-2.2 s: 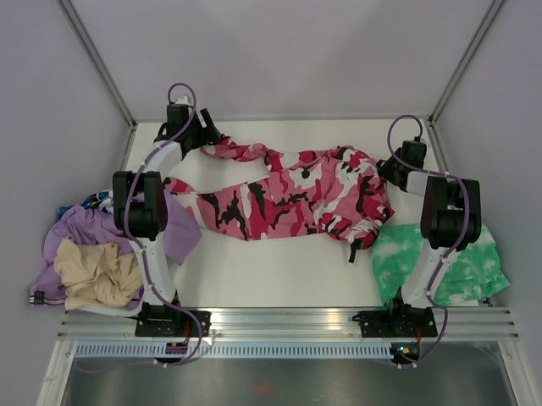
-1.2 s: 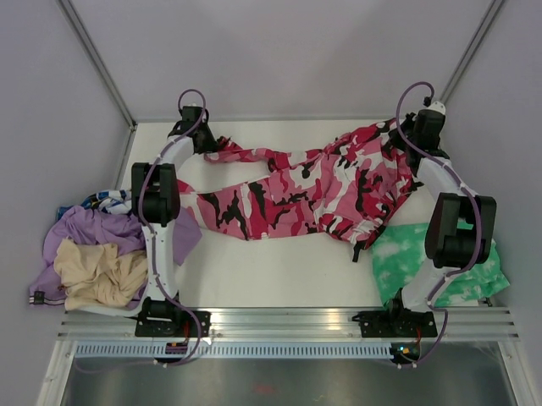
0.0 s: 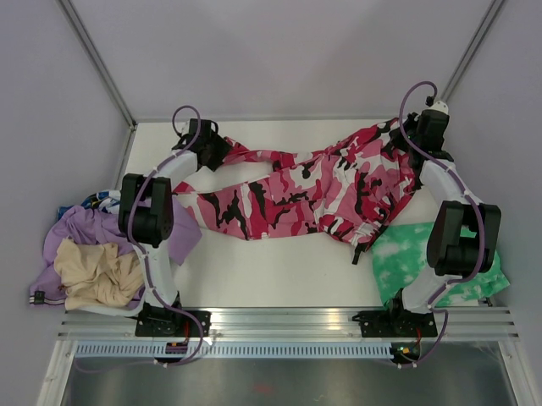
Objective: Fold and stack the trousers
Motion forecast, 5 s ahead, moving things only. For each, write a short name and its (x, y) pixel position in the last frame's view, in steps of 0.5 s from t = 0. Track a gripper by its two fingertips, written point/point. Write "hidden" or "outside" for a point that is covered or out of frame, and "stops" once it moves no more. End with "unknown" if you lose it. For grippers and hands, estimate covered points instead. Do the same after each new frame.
pink camouflage trousers: (315, 186) (312, 174) (309, 162) (300, 153) (297, 157) (296, 159) (296, 162) (296, 166) stops
robot's left gripper: (222, 162)/(231, 149) (223, 160)/(225, 156) (187, 110)/(187, 110) (149, 70)/(149, 70) (152, 90)/(152, 90) (155, 105)/(155, 105) (151, 121)/(165, 102) (148, 112)/(170, 95) (201, 172)/(225, 165) (198, 196)/(223, 192) (211, 212)/(234, 207)
robot's right gripper: (392, 133)/(392, 133) (393, 135)/(393, 135) (398, 118)/(398, 118) (402, 104)/(402, 104) (399, 110)/(399, 110) (389, 110)/(389, 110) (374, 106)/(397, 104) (391, 105)/(418, 109) (393, 184)/(415, 198) (388, 184)/(407, 198) (392, 195)/(401, 201)

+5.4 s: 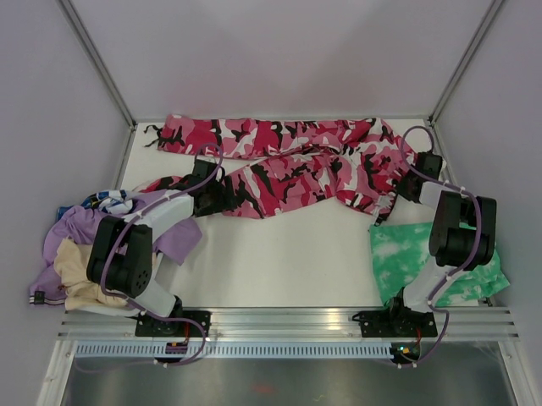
robot's left gripper: (211, 212)/(235, 207) (207, 214)/(231, 209) (207, 221)/(229, 210) (216, 202)/(216, 202) (189, 157)/(197, 157) (155, 179)/(181, 168) (162, 186)/(176, 168) (167, 180)/(167, 180) (123, 142)/(123, 142) (125, 183)/(144, 175) (147, 163)/(149, 161)
robot's right gripper: (399, 191)/(399, 191) (442, 180)/(442, 181) (385, 144)/(406, 151) (371, 158)/(392, 164) (369, 167)/(390, 173) (367, 167)/(388, 173) (362, 167)/(383, 173) (364, 157)/(385, 163) (364, 159)/(385, 165) (363, 161)/(386, 167) (362, 165)/(383, 172)

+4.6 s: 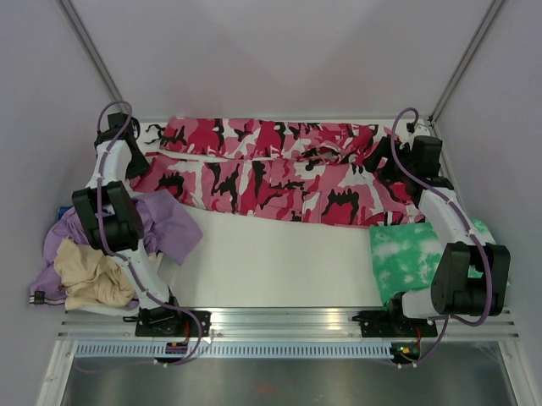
robot's left gripper: (121, 186)/(140, 177) (153, 164)/(155, 162) (143, 180)/(144, 179) (115, 193)/(116, 191) (123, 166)/(134, 155) (159, 116)/(174, 103) (200, 134)/(200, 134) (184, 144)/(184, 144) (167, 149)/(167, 149) (160, 150)/(164, 143) (151, 144)/(160, 137)
robot's right gripper: (363, 162)/(385, 169) (362, 166)/(383, 174) (361, 167)/(383, 175) (361, 167)/(382, 175) (368, 162)/(391, 171) (385, 137)/(409, 149) (381, 142)/(405, 154) (377, 150)/(400, 163) (377, 151)/(399, 164) stops

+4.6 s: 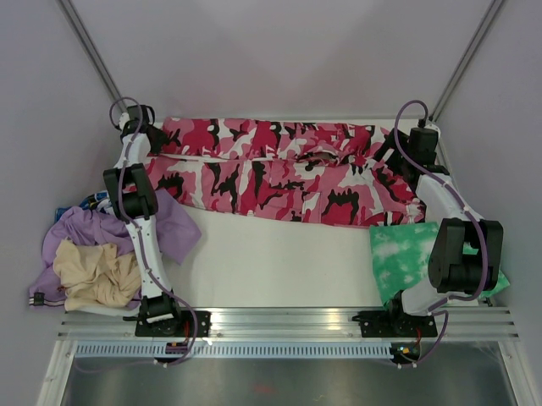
pink camouflage trousers: (285, 172) (285, 172) (285, 172) (285, 172) (285, 172) (283, 172) (280, 172) (277, 173) (277, 173) (274, 169) (273, 167)
robot's left gripper: (160, 150)/(165, 141) (149, 143)/(158, 136) (153, 138)/(164, 134) (149, 149)/(165, 145) (155, 149)/(162, 147) (158, 148)/(158, 148) (134, 154)/(134, 154) (129, 156)/(129, 156) (129, 156)/(129, 156) (128, 155)/(128, 155) (128, 151)/(128, 151)
robot's right gripper: (376, 154)/(399, 167) (375, 155)/(397, 168) (375, 157)/(397, 170) (375, 157)/(397, 170) (375, 157)/(397, 170) (375, 157)/(397, 170) (375, 159)/(397, 172) (386, 151)/(408, 163) (393, 152)/(412, 160) (396, 142)/(401, 144) (383, 135)/(405, 143)

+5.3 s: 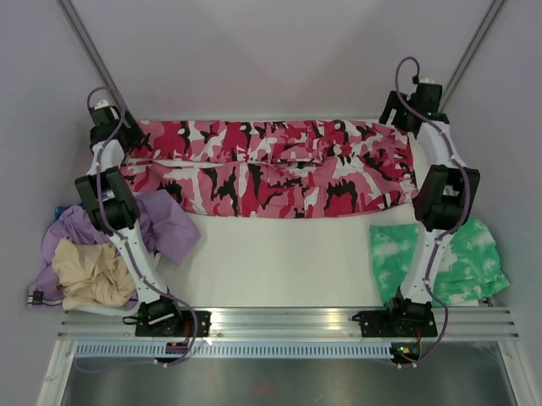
robot's left gripper: (120, 147)/(141, 135) (117, 139)/(139, 124) (124, 155)/(141, 134) (144, 171)/(160, 151) (139, 172)/(157, 151) (135, 179)/(152, 157) (130, 181)/(144, 158) (138, 191)/(146, 167) (136, 192)/(136, 170) (130, 202)/(133, 182) (135, 203)/(139, 192)
robot's right gripper: (381, 119)/(404, 126) (384, 126)/(409, 133) (389, 142)/(414, 152) (385, 153)/(408, 165) (384, 157)/(406, 171) (382, 162)/(401, 178) (385, 155)/(403, 174) (394, 162)/(409, 185) (394, 146)/(411, 167) (403, 166)/(417, 188) (404, 165)/(416, 188)

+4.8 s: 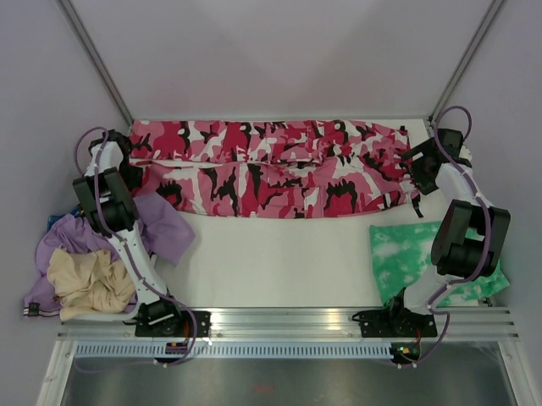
pink camouflage trousers: (273, 167) (273, 168) (273, 168) (273, 168) (273, 169) (274, 162) (274, 159) (276, 162) (279, 164) (283, 161) (286, 158)
robot's left gripper: (134, 208)/(140, 190) (136, 199)/(136, 199) (134, 200)/(134, 200) (133, 195)/(133, 195) (134, 194)/(134, 194) (120, 173)/(120, 173) (112, 176)/(112, 176) (105, 176)/(105, 176) (118, 161)/(118, 161) (126, 151)/(126, 151) (134, 146)/(134, 146)
robot's right gripper: (404, 161)/(417, 185) (403, 171)/(416, 194) (400, 189)/(415, 213) (397, 195)/(410, 214) (403, 197)/(405, 200) (410, 191)/(410, 192) (420, 177)/(421, 178) (440, 187)/(441, 187) (431, 161)/(432, 161) (422, 141)/(422, 141) (414, 138)/(414, 138)

